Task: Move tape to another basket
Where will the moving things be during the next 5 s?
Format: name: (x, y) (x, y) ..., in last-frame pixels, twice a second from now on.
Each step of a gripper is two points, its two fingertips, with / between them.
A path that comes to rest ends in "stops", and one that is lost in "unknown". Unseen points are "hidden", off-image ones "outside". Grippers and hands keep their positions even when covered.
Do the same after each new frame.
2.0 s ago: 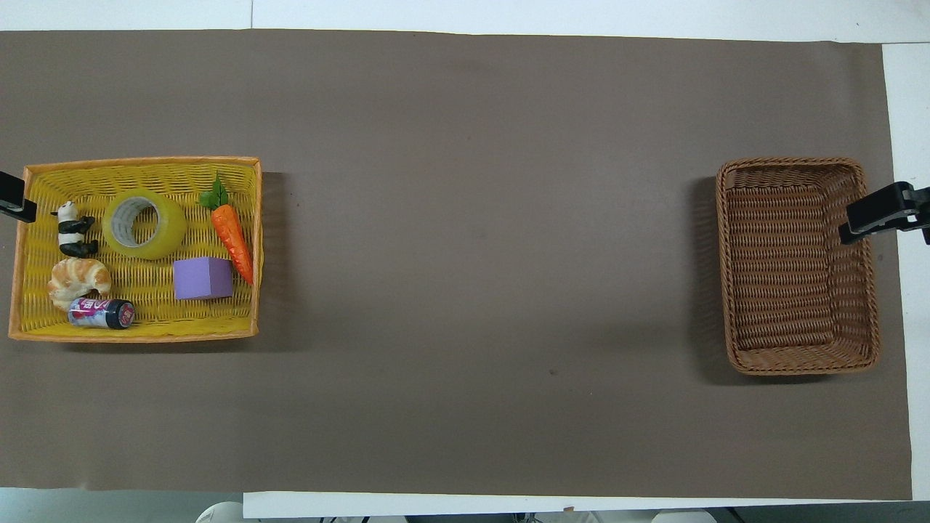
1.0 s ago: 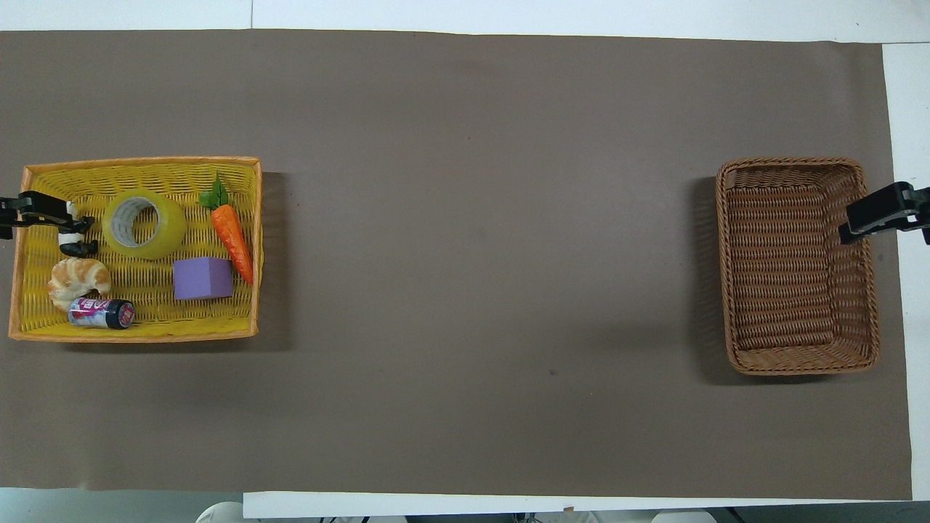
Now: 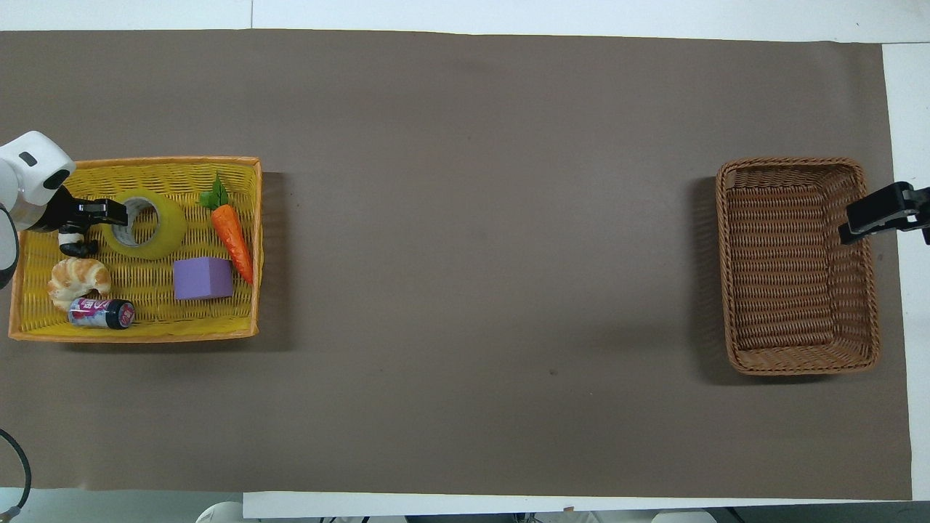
yellow tape roll: (144, 224) (144, 224) (144, 224) (143, 214) (200, 173) (340, 190) (364, 189) (355, 178) (344, 173) (324, 172) (324, 173)
robot's left gripper: (118, 219)/(78, 220) (119, 222)/(92, 223) (136, 229)/(116, 229) (124, 220)/(112, 220) (180, 182)/(168, 185) (347, 205)/(335, 209) (348, 204)/(335, 208) (338, 193)/(326, 197) (333, 189)/(320, 193) (308, 186)/(296, 191) (309, 188)/(296, 193)
robot's right gripper: (923, 236)/(845, 235) (923, 236)/(845, 235) (923, 236)/(845, 235) (923, 236)/(845, 235) (923, 236)/(845, 235) (928, 237)/(850, 235) (768, 186)/(724, 172) (508, 164)/(480, 132) (430, 187)/(398, 156) (404, 192)/(368, 162) (398, 193)/(361, 164)

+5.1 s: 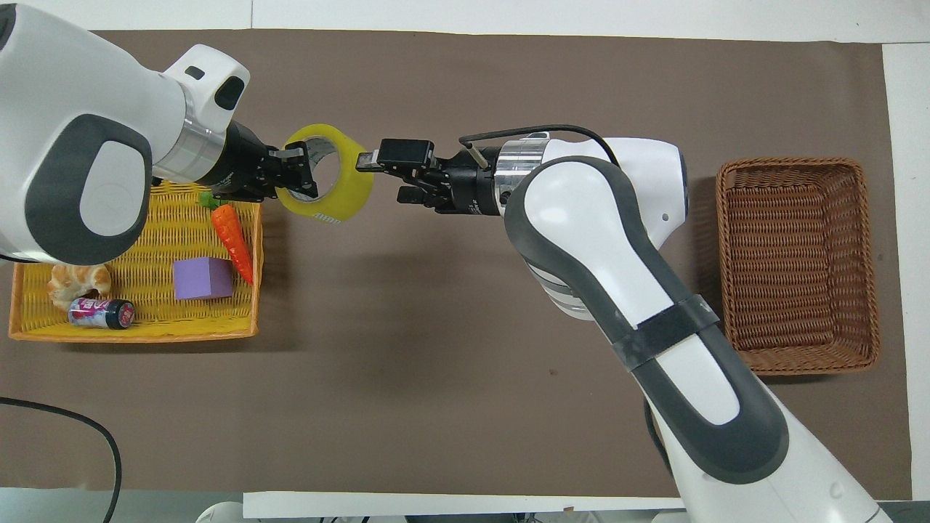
yellow tape roll: (324, 173) (324, 173) (330, 177) (330, 180) (343, 178) (408, 172) (633, 176) (809, 244) (793, 279) (801, 276) (804, 270)
robot's left gripper: (309, 188)/(296, 193) (311, 189)/(298, 193) (314, 192)/(302, 197) (315, 196)/(302, 200) (320, 193)/(276, 208) (194, 175)/(132, 196) (116, 186)/(45, 196) (91, 181)/(19, 194) (54, 183)/outside (32, 192)/outside (33, 195)/outside
robot's right gripper: (398, 194)/(361, 164) (389, 195)/(347, 170) (380, 196)/(339, 175) (366, 193)/(341, 180) (369, 193)/(344, 181) (427, 177)/(404, 164) (692, 175)/(682, 166) (841, 260)/(840, 259) (812, 285)/(806, 288) (838, 257)/(817, 271) (908, 216)/(861, 235)

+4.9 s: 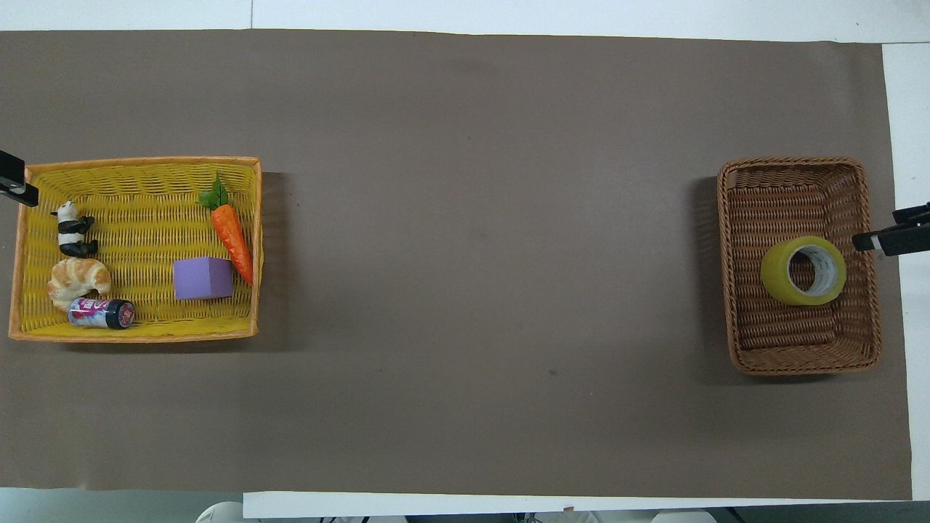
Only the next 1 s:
robot's left gripper: (27, 197)/outside (44, 212)/outside (55, 228)/outside
robot's right gripper: (897, 218)/(857, 240) outside/(870, 245) outside/(897, 236)

